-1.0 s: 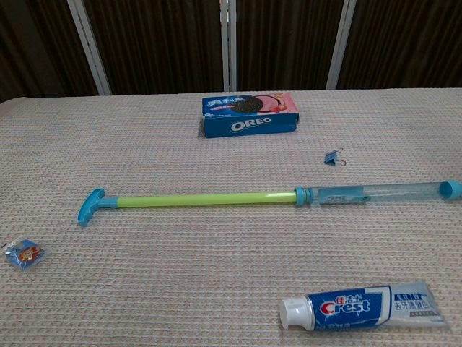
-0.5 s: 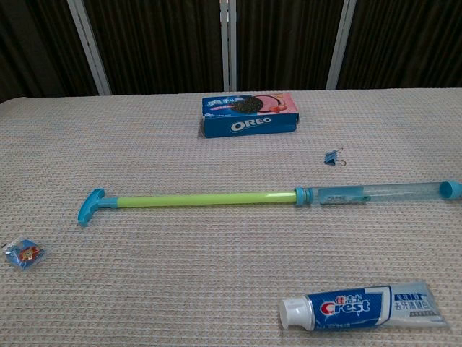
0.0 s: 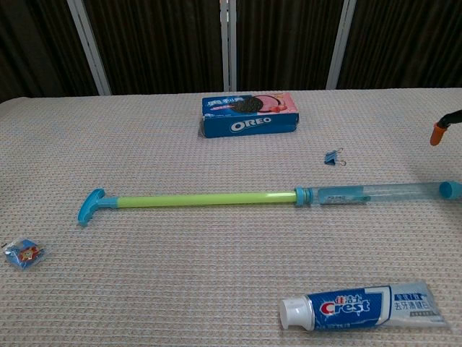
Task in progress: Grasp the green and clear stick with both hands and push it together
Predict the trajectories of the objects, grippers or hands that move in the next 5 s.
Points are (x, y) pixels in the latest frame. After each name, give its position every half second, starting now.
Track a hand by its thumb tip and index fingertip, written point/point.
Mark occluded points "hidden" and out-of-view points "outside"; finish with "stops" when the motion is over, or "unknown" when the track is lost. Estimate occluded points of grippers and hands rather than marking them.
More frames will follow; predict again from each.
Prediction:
green and clear stick: (276, 197) (276, 197) (276, 197) (269, 200) (266, 200) (265, 201) (264, 202) (265, 192) (264, 177) (261, 175) (255, 179)
left robot hand: outside (0, 119)/(1, 85) (0, 123)/(3, 89) (0, 137)/(25, 100) (66, 189)/(80, 170) (86, 206)/(96, 193) (94, 209)/(101, 198) (98, 198)/(104, 188) (110, 182)/(115, 172) (133, 180)/(139, 170) (147, 184)/(153, 173)
right robot hand: (461, 165)/(433, 145) (441, 192)/(422, 169) (428, 200)/(416, 184) (422, 203)/(412, 189) (421, 201)/(412, 187) (421, 200)/(411, 187) (421, 200)/(411, 187) (417, 194)/(409, 181) (397, 182)/(389, 168) (366, 181)/(358, 166) (340, 185)/(333, 170)

